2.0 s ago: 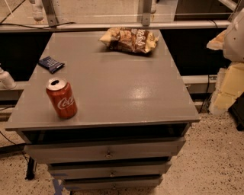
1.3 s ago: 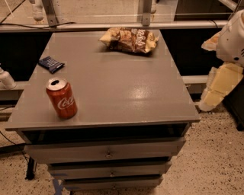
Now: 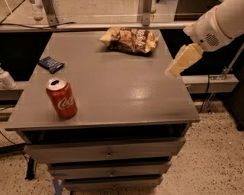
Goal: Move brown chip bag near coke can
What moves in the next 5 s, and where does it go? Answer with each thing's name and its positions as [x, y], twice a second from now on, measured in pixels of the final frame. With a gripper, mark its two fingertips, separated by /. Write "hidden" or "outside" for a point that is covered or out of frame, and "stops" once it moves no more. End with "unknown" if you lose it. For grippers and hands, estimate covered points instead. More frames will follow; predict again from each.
robot gripper: [169, 75]/[167, 72] [153, 62]/[151, 59] [140, 54]/[140, 50] [131, 47]/[131, 43] [125, 42]/[126, 38] [125, 45]/[127, 40] [127, 45]/[128, 40] stops

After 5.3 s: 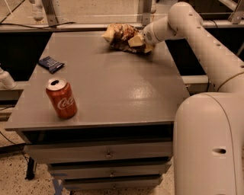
robot gripper: [128, 44]/[129, 41] [128, 44]/[129, 41] [128, 44]/[129, 41] [126, 46]/[128, 40] [122, 49]/[125, 39] [124, 47]/[126, 39] [125, 48]/[126, 40] [125, 49]/[127, 41] [126, 46]/[128, 40] [130, 43]/[131, 39] [131, 42]/[132, 39]

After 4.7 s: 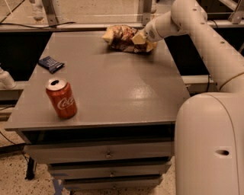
brown chip bag: [130, 39] [130, 43] [130, 46] [118, 51] [111, 58] [106, 66] [106, 75] [104, 79] [102, 83] [101, 85] [99, 88]
robot gripper: [131, 42]/[132, 39] [132, 42]/[132, 40] [133, 43]/[133, 41] [120, 47]/[120, 44] [113, 54]/[114, 51] [109, 63]/[110, 60] [109, 74]/[110, 70] [106, 81]/[106, 78] [104, 85]/[104, 81] [102, 87]/[103, 83] [101, 89]/[101, 85]

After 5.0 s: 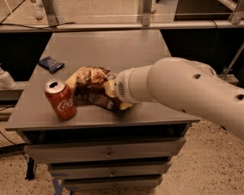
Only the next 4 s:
brown chip bag: [99, 88] [100, 87] [110, 85] [119, 83] stops
red coke can: [61, 99] [61, 99] [64, 100] [67, 101] stops
robot gripper: [101, 89]/[101, 85] [97, 90]/[100, 84] [92, 90]/[96, 81] [92, 88]/[95, 77] [97, 80]/[101, 72] [110, 70]/[113, 64] [138, 52]/[138, 49] [165, 33]/[165, 30] [179, 16]/[178, 14]

